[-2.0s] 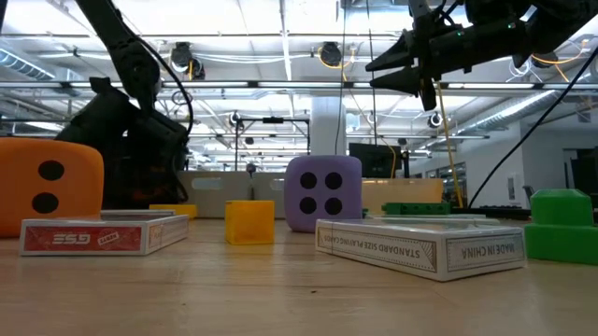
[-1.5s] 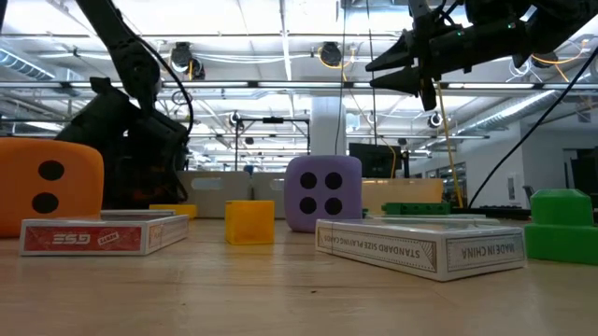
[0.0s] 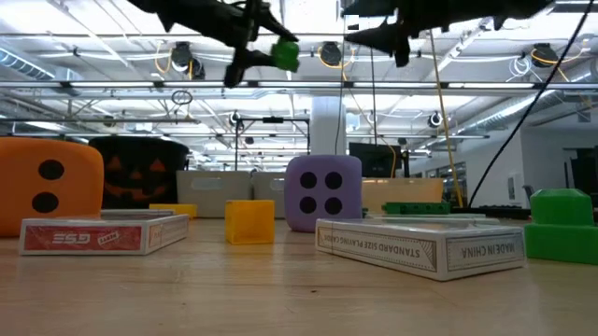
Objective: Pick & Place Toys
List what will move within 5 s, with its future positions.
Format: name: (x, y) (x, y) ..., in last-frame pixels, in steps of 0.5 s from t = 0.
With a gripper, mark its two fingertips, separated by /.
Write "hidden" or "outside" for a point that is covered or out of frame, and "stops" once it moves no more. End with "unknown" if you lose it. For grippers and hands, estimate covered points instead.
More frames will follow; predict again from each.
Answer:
small green toy block: (286, 55) (307, 62) (312, 63) (313, 63) (312, 64) (312, 60) (313, 53) (313, 52) (312, 51) (313, 50) (319, 46)
robot's left gripper: (294, 62)/(301, 41) (315, 70)/(322, 49) (317, 67)/(323, 46) (317, 68)/(323, 47) (316, 70)/(323, 49) (319, 61)/(325, 39) (320, 60)/(325, 37) (320, 61)/(325, 39) (319, 61)/(325, 39) (318, 66)/(326, 37) (318, 60)/(324, 22)
robot's right gripper: (339, 22)/(344, 43) (314, 36)/(324, 58) (307, 55)/(322, 72) (305, 59)/(319, 73) (309, 66)/(319, 76) (307, 64)/(319, 76) (306, 62)/(319, 75) (308, 63)/(317, 72) (309, 66)/(317, 73) (309, 63)/(317, 70) (311, 59)/(319, 67)

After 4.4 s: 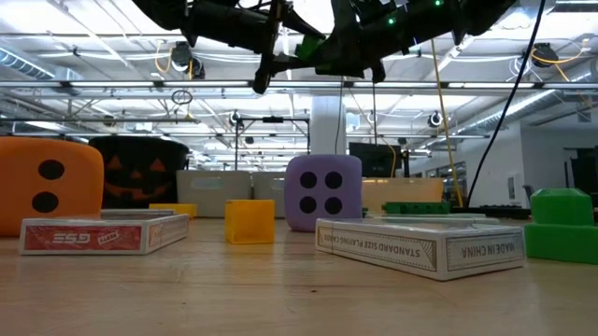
small green toy block: (312, 51) (317, 47) (328, 63) (342, 95) (354, 132) hidden hidden hidden hidden hidden hidden
robot's left gripper: (319, 64)/(326, 37) (319, 62)/(325, 24) (308, 61)/(311, 28) (292, 61)/(294, 31) (290, 53)/(291, 24) (292, 52)/(294, 23) (293, 51)/(294, 22) stops
robot's right gripper: (309, 64)/(317, 71) (310, 63)/(317, 70) (330, 62)/(338, 69) (342, 92)/(349, 99) (356, 142)/(363, 149) (354, 172)/(361, 177) (357, 194)/(364, 198) (362, 210)/(369, 212) (360, 211)/(367, 213) (355, 209)/(365, 212) (353, 196)/(363, 201)

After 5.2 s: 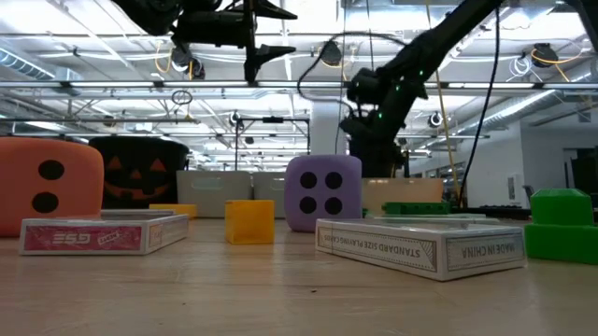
robot's left gripper: (297, 46)/(298, 15) (304, 41)/(305, 8) (301, 47)/(305, 7) (251, 100)/(263, 69) (156, 138)/(171, 126) (133, 146)/(151, 140) (99, 169)/(119, 167) (122, 173)/(143, 159) (130, 178)/(150, 171) (138, 177)/(157, 168) (145, 177)/(167, 166)
robot's right gripper: (350, 177)/(361, 182) (314, 96)/(323, 109) (308, 70)/(314, 90) (341, 43)/(340, 68) (342, 46)/(341, 71) (342, 54)/(342, 78) (342, 54)/(342, 78) (342, 56)/(342, 81) (342, 57)/(342, 81) (342, 63)/(343, 87) (342, 63)/(343, 87)

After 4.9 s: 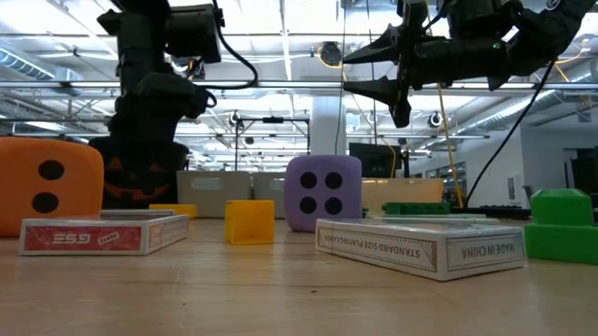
blue-gray playing card box: (136, 217) (135, 216) (135, 215) (129, 200) (128, 196) (128, 197) (128, 198) (128, 198) (129, 198) (130, 198) (159, 163)
robot's left gripper: (142, 177)/(163, 167) (114, 200)/(137, 195) (129, 205)/(148, 202) (125, 213)/(147, 216) (126, 213)/(145, 216) (124, 213)/(140, 216) (114, 212)/(131, 216) (112, 213)/(124, 215) (105, 212)/(112, 214) (106, 212)/(110, 213) (142, 187)/(147, 186)

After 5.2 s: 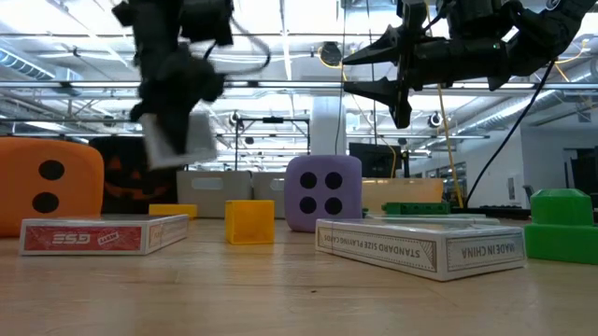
blue-gray playing card box: (178, 140) (255, 48) (269, 42) (281, 41) (290, 36) (294, 32) (296, 29) (297, 29) (297, 29) (302, 28) (308, 27)
robot's left gripper: (183, 151)/(188, 147) (264, 65)/(267, 57) (276, 62)/(278, 53) (290, 59)/(292, 49) (302, 51)/(304, 40) (304, 49)/(305, 38) (308, 44)/(309, 32) (309, 43)/(311, 31) (308, 45)/(310, 33) (306, 52)/(310, 26) (303, 58)/(309, 29)
robot's right gripper: (342, 64)/(343, 88) (337, 38)/(336, 63) (323, 27)/(322, 50) (318, 27)/(317, 51) (319, 19)/(316, 44) (319, 20)/(317, 43) (319, 17)/(316, 34) (318, 20)/(317, 28) (318, 20)/(317, 29) (318, 24)/(317, 32) (326, 24)/(325, 31)

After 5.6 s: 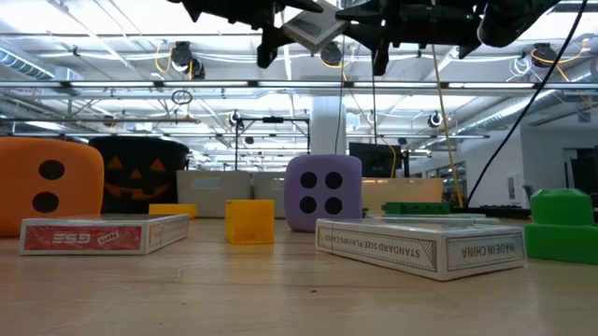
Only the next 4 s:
blue-gray playing card box: (316, 25) (318, 21) (321, 13) (322, 11) (323, 8) (323, 4) (322, 0) hidden (293, 41)
robot's left gripper: (318, 35)/(322, 9) (320, 30)/(325, 6) (324, 32)/(329, 7) (325, 20)/(328, 2) (326, 15)/(327, 5) (328, 2)/outside outside outside (301, 18)/(302, 9)
robot's right gripper: (337, 19)/(336, 26) (339, 18)/(338, 25) (341, 11)/(340, 18) (341, 10)/(341, 17) (342, 13)/(342, 19) (345, 10)/(345, 19) outside/(347, 16) outside/(354, 16) outside/(352, 24)

